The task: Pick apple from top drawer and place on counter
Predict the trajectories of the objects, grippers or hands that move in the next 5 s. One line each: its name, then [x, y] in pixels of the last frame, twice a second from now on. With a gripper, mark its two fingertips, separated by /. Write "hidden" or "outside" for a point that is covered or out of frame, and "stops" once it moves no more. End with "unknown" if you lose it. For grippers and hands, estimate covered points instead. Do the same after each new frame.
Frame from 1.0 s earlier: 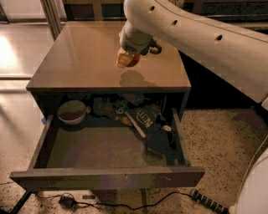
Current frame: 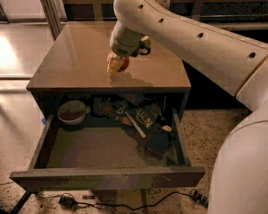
red apple: [118, 62] [116, 65] [114, 68] [114, 70] [114, 72] [114, 74] [114, 70] [114, 64] [116, 63] [118, 64] [119, 65]
robot gripper: [112, 72]/[115, 58] [111, 75]/[113, 60] [110, 78]/[111, 62] [111, 81]/[111, 65] [112, 83]/[111, 67] [113, 85]/[111, 68] [112, 81]/[111, 65] [110, 75]/[111, 59] [111, 73]/[113, 59] [113, 74]/[116, 60] [114, 75]/[117, 61]

